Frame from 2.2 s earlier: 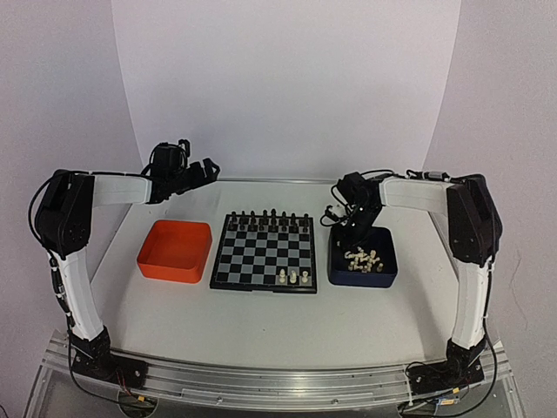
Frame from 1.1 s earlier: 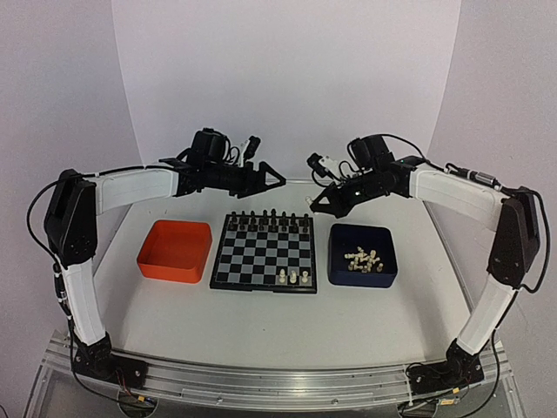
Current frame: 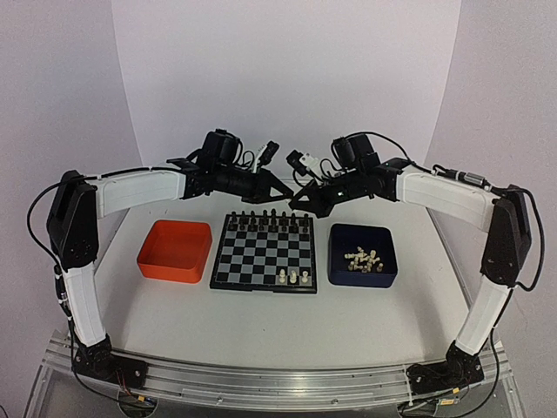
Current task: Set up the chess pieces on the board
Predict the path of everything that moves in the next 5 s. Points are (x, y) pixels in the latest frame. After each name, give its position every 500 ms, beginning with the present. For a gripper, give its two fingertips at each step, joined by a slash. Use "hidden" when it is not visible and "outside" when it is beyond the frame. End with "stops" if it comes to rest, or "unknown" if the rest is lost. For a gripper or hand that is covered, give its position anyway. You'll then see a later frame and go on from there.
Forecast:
white chess piece: (290, 201) (287, 200) (256, 219) (263, 250) (264, 261) hidden (271, 273) stops
robot's left gripper: (289, 196)/(291, 196) (287, 195)/(289, 194) (257, 203)/(260, 204) (261, 239)/(265, 241) (262, 250)/(266, 251) (264, 262)/(268, 263) (267, 263)/(271, 263) (268, 264)/(272, 264) stops
robot's right gripper: (292, 204)/(292, 204) (286, 207)/(294, 199) (299, 227)/(318, 213) (323, 220)/(349, 209) (327, 226)/(354, 215) (331, 225)/(359, 214) (334, 227)/(361, 215) (336, 225)/(364, 213) stops

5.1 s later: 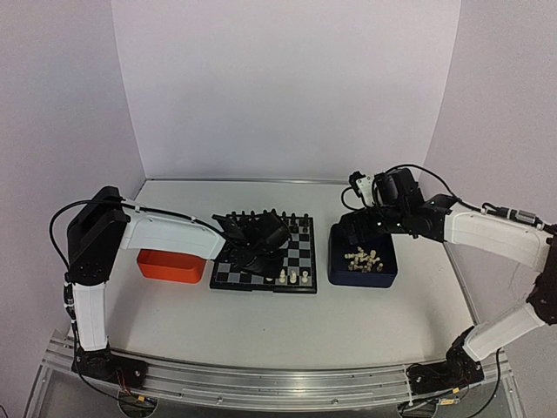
robot's left gripper: (268, 267)/(273, 268) (265, 266)/(277, 268) (250, 226)/(287, 228) (228, 185)/(262, 182) (227, 160)/(256, 153) (231, 175)/(260, 169) (230, 182)/(259, 176) (230, 185)/(258, 178) (230, 187)/(258, 181) (228, 191)/(257, 185) (229, 191)/(257, 185)
robot's right gripper: (339, 227)/(367, 216) (340, 226)/(368, 215) (341, 225)/(370, 214) (350, 235)/(372, 222) (353, 236)/(368, 225) (354, 245)/(362, 234) (351, 249)/(356, 240) (348, 254)/(353, 246) (348, 255)/(352, 246) (349, 257)/(352, 250) (349, 255)/(351, 251)

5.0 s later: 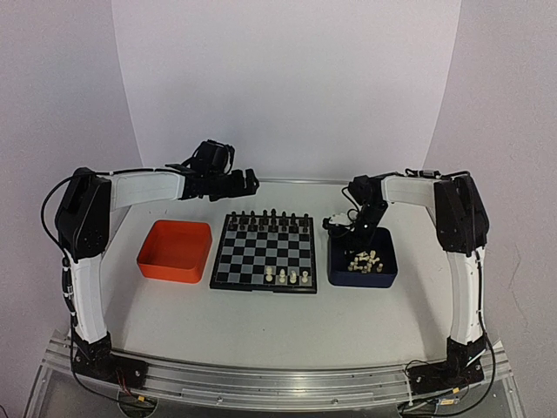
white chess piece: (351, 253) (352, 253) (353, 252) (354, 251) (353, 244) (351, 221) (321, 215) (305, 215) stops
robot's left gripper: (229, 191)/(257, 185) (228, 192)/(256, 187) (228, 192)/(256, 186) (227, 191)/(255, 185) (231, 191)/(258, 186) (250, 186)/(272, 181) (276, 195)/(296, 194) (279, 202)/(294, 201) (286, 207)/(296, 207) stops
robot's right gripper: (349, 255)/(351, 251) (349, 257)/(351, 252) (352, 257)/(354, 252) (353, 256)/(354, 254) (351, 245)/(352, 243) (346, 220)/(346, 218) (306, 208)/(306, 205) (297, 210)/(297, 208) (297, 210)/(298, 208) (296, 211)/(297, 209) (292, 212)/(293, 210)

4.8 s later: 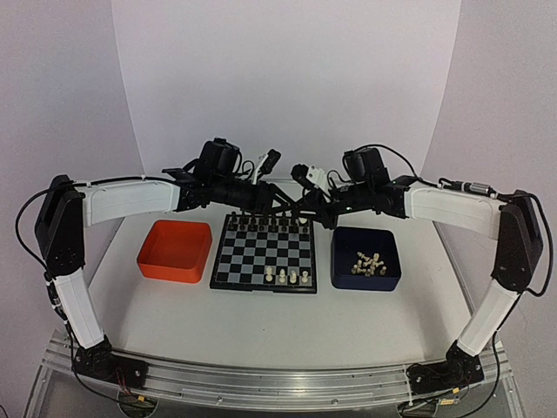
white chess piece: (301, 217) (301, 218) (301, 219) (299, 220) (285, 227) (270, 235) (254, 242) (252, 260) (254, 265) (257, 268) (258, 271)
robot's left gripper: (287, 206)/(294, 206) (288, 208)/(293, 208) (291, 208)/(294, 208) (290, 210)/(291, 210) (290, 209)/(290, 209) (265, 199)/(266, 199) (248, 226)/(249, 226) (249, 254)/(250, 254) (252, 257)/(253, 257) (256, 259)/(257, 259) (257, 264)/(258, 264)
robot's right gripper: (293, 212)/(294, 210) (293, 212)/(293, 209) (293, 214)/(293, 212) (291, 215)/(292, 213) (285, 218)/(293, 198) (295, 220)/(310, 197) (325, 202)/(354, 188) (334, 206)/(365, 194) (339, 207)/(370, 196) (342, 207)/(373, 196) (344, 208)/(376, 196)

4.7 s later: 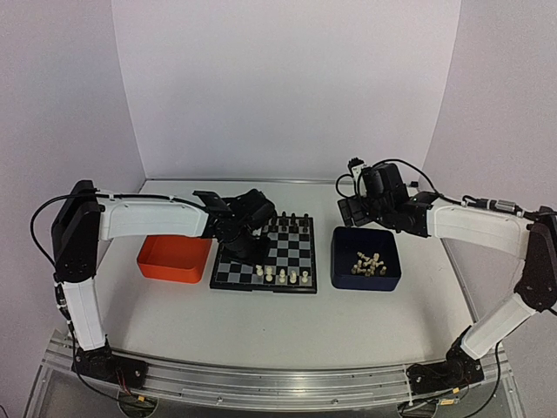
robot's left gripper: (258, 261)/(259, 261) (256, 264)/(257, 265) (257, 266)/(257, 266) (257, 266)/(258, 266) (253, 265)/(260, 268) (245, 244)/(267, 249) (233, 198)/(270, 199) (211, 179)/(244, 173) (201, 170)/(232, 163) (211, 151)/(239, 144) (213, 156)/(240, 149)
robot's right gripper: (343, 207)/(375, 195) (344, 208)/(376, 196) (346, 208)/(378, 196) (347, 209)/(378, 196) (349, 208)/(381, 196) (349, 208)/(381, 196) (351, 207)/(383, 195) (356, 216)/(385, 205) (358, 238)/(384, 225) (359, 232)/(385, 223) (357, 244)/(374, 237)

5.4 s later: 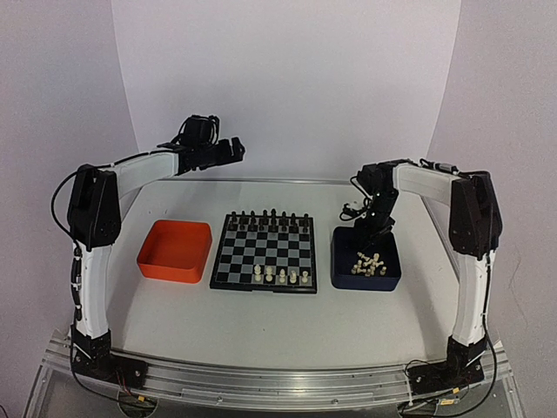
white chess piece: (361, 256) (364, 258) (364, 258) (366, 258) (366, 258) (366, 258) (365, 254) (364, 249) (349, 215) (314, 202) (307, 201)
robot's left gripper: (215, 158)/(242, 151) (217, 173)/(243, 167) (217, 170)/(243, 164) (217, 171)/(242, 165) (216, 171)/(242, 166) (216, 168)/(242, 163) (216, 168)/(242, 163) (216, 169)/(242, 164) (231, 169)/(253, 162) (289, 187)/(305, 184) (291, 197)/(304, 195)
robot's right gripper: (360, 249)/(371, 243) (361, 254)/(369, 249) (362, 257)/(369, 252) (362, 258)/(368, 253) (363, 258)/(366, 256) (363, 257)/(364, 256) (362, 253)/(363, 252) (361, 247)/(362, 246) (352, 222)/(353, 221) (318, 206)/(319, 204) (307, 205)/(308, 204)

